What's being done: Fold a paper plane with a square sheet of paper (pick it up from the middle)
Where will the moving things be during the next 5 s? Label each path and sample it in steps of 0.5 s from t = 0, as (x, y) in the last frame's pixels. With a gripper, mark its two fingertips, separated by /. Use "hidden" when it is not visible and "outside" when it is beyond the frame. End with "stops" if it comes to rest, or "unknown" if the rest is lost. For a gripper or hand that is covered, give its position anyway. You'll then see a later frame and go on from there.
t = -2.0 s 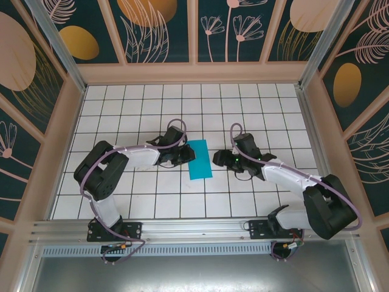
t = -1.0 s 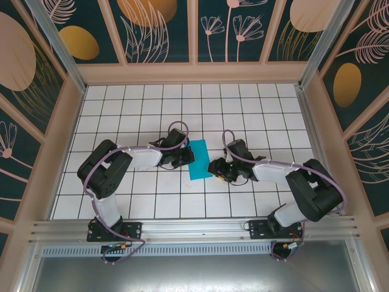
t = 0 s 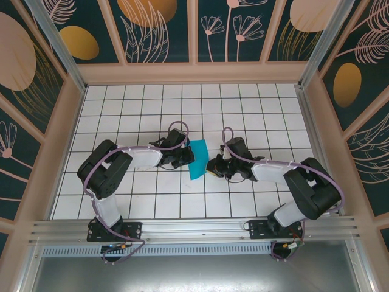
robot's left gripper: (191, 160)/(192, 159) (191, 154)/(192, 153) (190, 152)/(191, 152) stops
robot's right gripper: (206, 169)/(207, 169) (207, 169)/(207, 169) (207, 168)/(208, 168) (201, 165)/(201, 165) (198, 163)/(199, 163) (197, 162)/(197, 162) stops

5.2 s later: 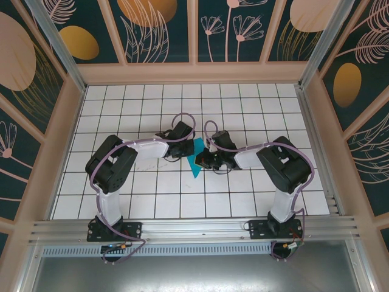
robot's left gripper: (189, 151)/(189, 151) (189, 151)/(189, 151) (189, 151)/(189, 151) (189, 151)/(189, 151) (188, 150)/(189, 150) (190, 152)/(190, 152) (190, 153)/(190, 153) (186, 149)/(187, 149) (180, 147)/(181, 147) (192, 153)/(192, 153) (192, 160)/(192, 159)

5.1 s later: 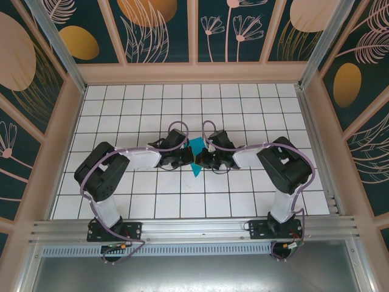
robot's left gripper: (192, 160)/(192, 159) (191, 160)/(192, 160) (191, 159)/(192, 159) (192, 158)/(192, 158) (191, 156)/(191, 157) (191, 154)/(192, 154) (190, 161)/(191, 161) (191, 168)/(191, 168) (188, 172)/(189, 171) stops
robot's right gripper: (196, 162)/(196, 163) (200, 156)/(200, 156) (203, 158)/(203, 158) (208, 150)/(208, 150) (204, 153)/(204, 153) (204, 155)/(204, 155) (201, 158)/(201, 158) (201, 158)/(201, 158) (201, 158)/(201, 158) (204, 159)/(204, 159) (194, 161)/(195, 161)

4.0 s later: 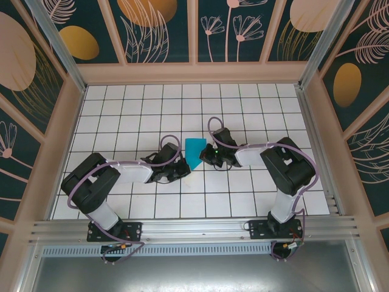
blue sheet of paper: (195, 153) (196, 153) (197, 153) (198, 153) (200, 153) (199, 153) (201, 156) stops
robot's left gripper: (188, 172)/(189, 171) (188, 172)/(189, 172) (189, 172)/(189, 172) (189, 172)/(189, 172) (189, 171)/(190, 171) (189, 171)/(189, 171) (182, 176)/(182, 176) (193, 169)/(193, 169) (194, 167)/(195, 167) (192, 162)/(194, 162) (193, 160)/(194, 160)
robot's right gripper: (201, 158)/(201, 158) (204, 159)/(204, 159) (194, 161)/(195, 161) (205, 158)/(205, 158) (202, 153)/(202, 153) (200, 161)/(200, 161) (200, 161)/(200, 161) (202, 163)/(203, 163) (206, 157)/(209, 159) (212, 157)/(218, 162) (210, 161)/(217, 166)

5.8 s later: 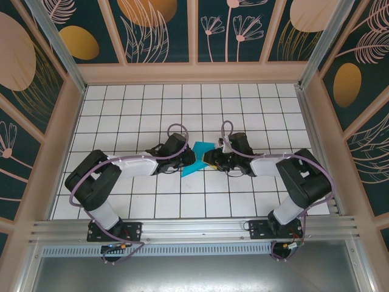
blue sheet of paper: (199, 157) (199, 157) (203, 154) (206, 150) (207, 151) (208, 152) (209, 153) (210, 153) (210, 153) (209, 154) (208, 156)
robot's left gripper: (192, 158)/(194, 157) (190, 157)/(192, 157) (189, 155)/(194, 154) (177, 151)/(192, 150) (179, 149)/(193, 156) (191, 150)/(201, 160) (202, 154)/(208, 163) (204, 156)/(208, 163) (205, 158)/(206, 161) stops
robot's right gripper: (202, 159)/(207, 163) (201, 159)/(205, 163) (200, 161)/(201, 162) (204, 151)/(205, 151) (208, 153)/(208, 154) (212, 155)/(212, 155) (212, 158)/(212, 158) (211, 156)/(211, 156) (211, 150)/(218, 159) (218, 144)/(227, 151) (211, 149)/(217, 154)

